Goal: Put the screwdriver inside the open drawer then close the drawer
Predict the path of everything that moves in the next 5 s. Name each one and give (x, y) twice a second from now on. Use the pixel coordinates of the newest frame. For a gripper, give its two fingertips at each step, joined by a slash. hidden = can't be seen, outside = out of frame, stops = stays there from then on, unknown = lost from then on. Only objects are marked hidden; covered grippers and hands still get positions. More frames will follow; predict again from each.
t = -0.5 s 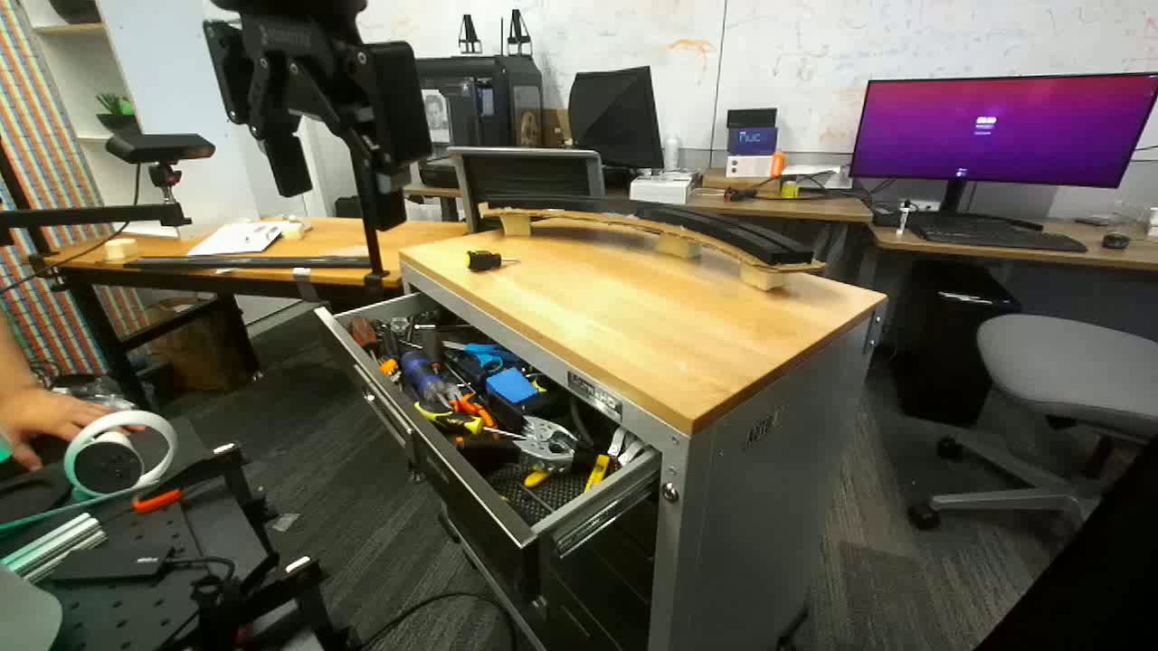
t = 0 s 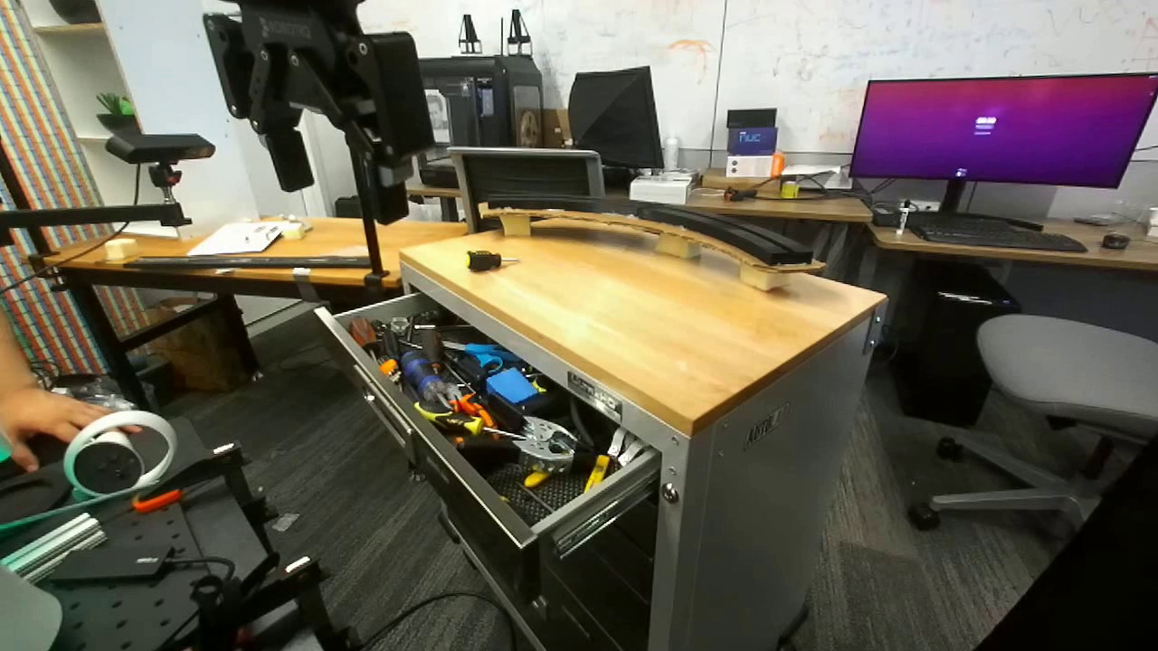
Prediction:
gripper: (392, 222)/(303, 194) (388, 226)/(302, 199) (345, 197)/(290, 197) (310, 194)/(275, 197) (331, 229)/(298, 225) (333, 231)/(301, 226) (386, 214)/(353, 209) (441, 218)/(411, 218) (465, 241)/(438, 239) (470, 248)/(443, 245) (505, 243)/(481, 242)

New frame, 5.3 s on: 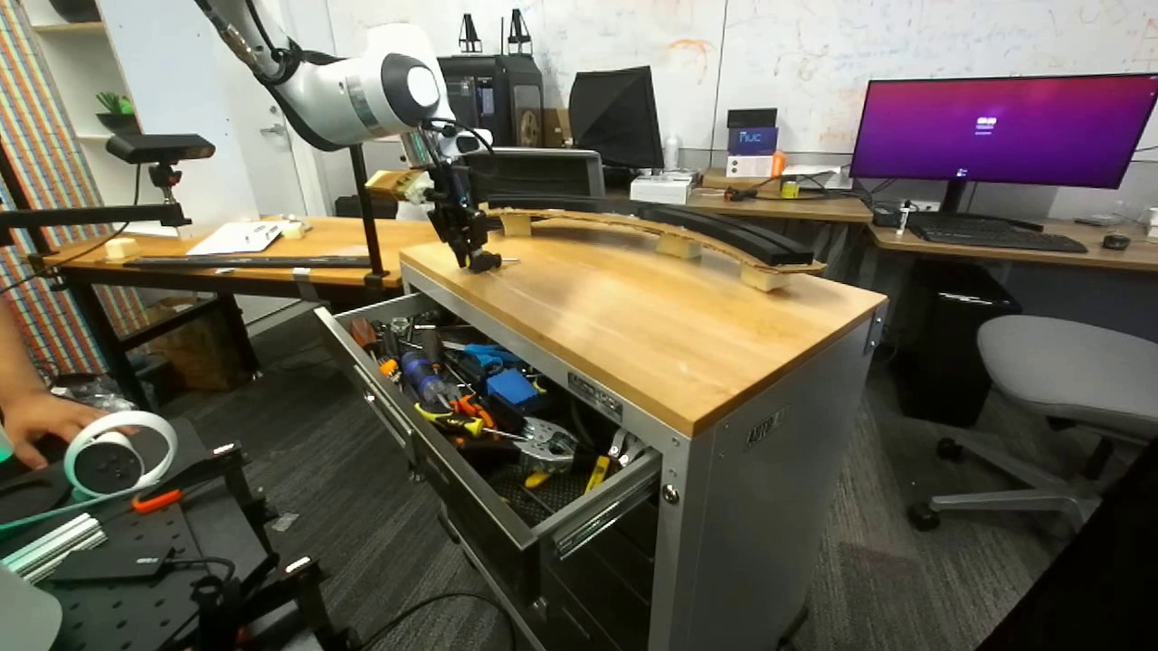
stubby black screwdriver: (487, 260) (485, 258) (425, 253) (403, 289) (382, 325) (375, 342) (393, 341) hidden hidden hidden hidden
wide black tool drawer: (485, 412) (485, 412) (485, 412) (485, 412) (485, 412) (485, 412) (498, 408) (519, 401) (534, 394) (542, 391) (543, 391)
gripper: (481, 268)/(467, 266) (479, 268)/(466, 266) (421, 261)/(404, 260) (390, 283)/(368, 281) (383, 300)/(339, 293) (348, 371)/(328, 363) (361, 379)/(358, 377) (403, 362)/(399, 361) (427, 331)/(423, 332) (431, 306)/(427, 306) (432, 337)/(412, 338)

